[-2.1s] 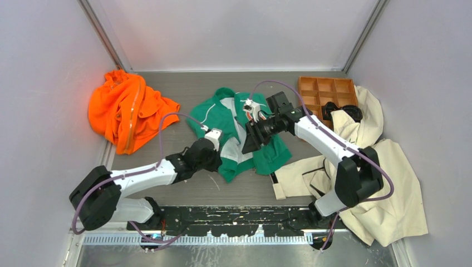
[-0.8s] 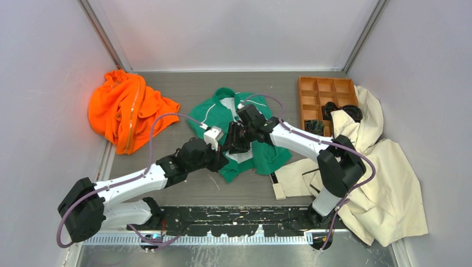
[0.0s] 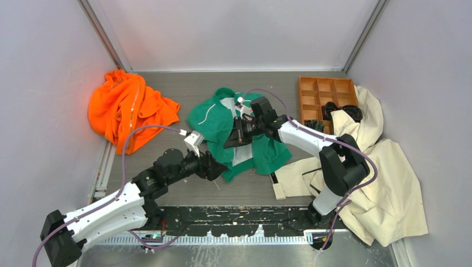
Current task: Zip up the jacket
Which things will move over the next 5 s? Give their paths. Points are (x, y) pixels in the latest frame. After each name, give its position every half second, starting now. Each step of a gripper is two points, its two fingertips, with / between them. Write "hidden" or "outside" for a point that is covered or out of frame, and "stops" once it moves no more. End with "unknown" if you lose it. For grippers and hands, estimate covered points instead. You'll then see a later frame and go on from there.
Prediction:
robot's left gripper: (216, 159)/(227, 166) (217, 160)/(227, 161) (228, 162)/(233, 162) (232, 162)/(232, 162) (231, 164)/(233, 164) (232, 165)/(235, 165) (233, 165)/(236, 165) (234, 164)/(237, 165) (236, 164)/(236, 164) stops
robot's right gripper: (224, 147)/(225, 147) (224, 152)/(224, 152) (223, 152)/(223, 152) (222, 152)/(223, 152) (226, 153)/(226, 153) (226, 155)/(226, 154) (225, 155)/(225, 155) (225, 156)/(225, 155) (225, 155)/(226, 155) (239, 169)/(243, 155) (261, 172)/(268, 161)

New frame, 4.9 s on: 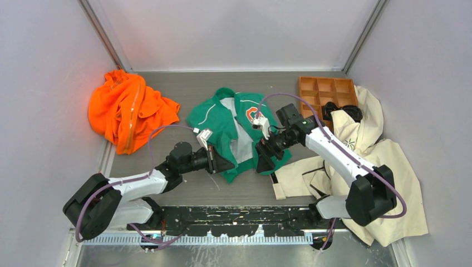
robot's left gripper: (233, 164)/(233, 164) (232, 164)/(232, 164) (232, 164)/(232, 164) (232, 164)/(232, 165) (232, 164)/(233, 164) (235, 161)/(235, 161) (240, 156)/(240, 156) (239, 156)/(239, 157) (242, 159)/(242, 160) (245, 160)/(245, 161) (247, 159)/(248, 160)
robot's right gripper: (257, 171)/(263, 159) (262, 169)/(273, 161) (259, 169)/(269, 163) (257, 168)/(264, 163) (260, 162)/(261, 161) (259, 158)/(259, 158) (260, 157)/(259, 156) (259, 156)/(258, 155) (257, 158)/(257, 157) stops

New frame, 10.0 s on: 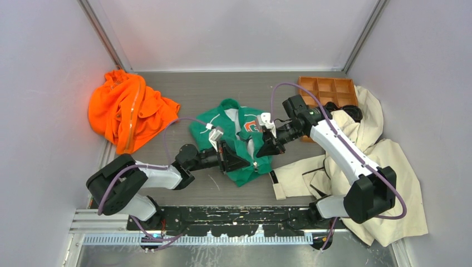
robot's left gripper: (250, 162)/(250, 162) (248, 161)/(248, 162) (246, 162)/(247, 162) (247, 162)/(247, 162) (244, 162)/(244, 162) (242, 166)/(242, 166) (242, 165)/(242, 166) (243, 164)/(244, 165) (243, 166)/(243, 166) (242, 168)/(243, 169) (245, 170)/(245, 170)
robot's right gripper: (256, 155)/(256, 154) (255, 155)/(255, 154) (253, 153)/(253, 152) (253, 153)/(252, 152) (250, 150)/(250, 149) (243, 154)/(244, 153) (244, 154)/(244, 153) (247, 151)/(248, 150) (246, 153)/(246, 152) stops

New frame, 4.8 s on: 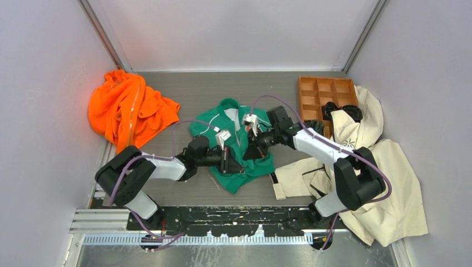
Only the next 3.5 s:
robot's left gripper: (244, 170)/(244, 170) (244, 169)/(244, 169) (243, 172)/(243, 172) (243, 174)/(243, 174) (243, 176)/(243, 176) (243, 177)/(243, 177) stops
robot's right gripper: (243, 158)/(243, 157) (247, 156)/(248, 155) (251, 164)/(252, 157) (259, 165)/(258, 154) (253, 177)/(247, 166) (247, 178)/(243, 169) (253, 161)/(250, 153) (266, 183)/(256, 168)

